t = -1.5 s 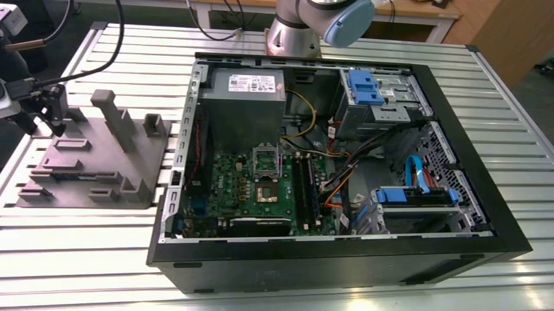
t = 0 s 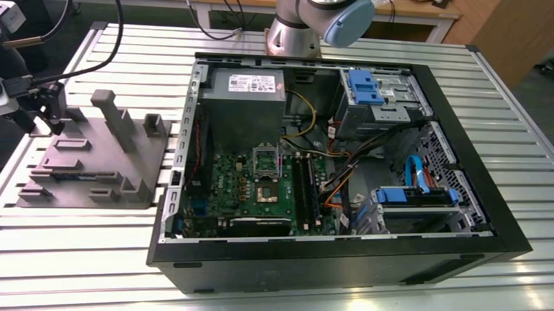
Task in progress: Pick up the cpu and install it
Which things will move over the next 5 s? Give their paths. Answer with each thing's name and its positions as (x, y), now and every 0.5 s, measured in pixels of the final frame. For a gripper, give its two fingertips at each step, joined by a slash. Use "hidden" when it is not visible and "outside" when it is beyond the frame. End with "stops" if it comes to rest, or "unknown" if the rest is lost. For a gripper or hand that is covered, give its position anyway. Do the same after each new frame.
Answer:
silver square CPU chip: (42, 130) (41, 129) (41, 128) (40, 128) (40, 127) (39, 127) (39, 126) (38, 125) (36, 124) stops
gripper: (64, 138)/(41, 138) (64, 138)/(40, 138) (63, 138)/(40, 138) (63, 137)/(40, 137) (63, 137)/(39, 137) (62, 137)/(39, 136) (62, 136)/(38, 135) (61, 134)/(37, 134) (59, 133)/(36, 133) stops

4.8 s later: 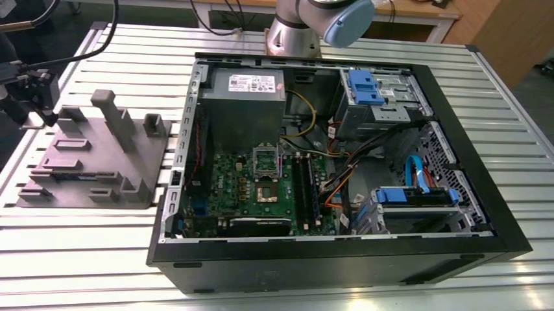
silver square CPU chip: (34, 122) (32, 120) (30, 118) (29, 116) (28, 115) (26, 112) (24, 110) (22, 109) (22, 108) stops
gripper: (57, 131)/(33, 131) (56, 129)/(32, 129) (55, 128)/(31, 128) (53, 126)/(29, 126) (52, 125)/(27, 124) (51, 123)/(26, 123) (49, 120)/(23, 120) (47, 119)/(22, 118) stops

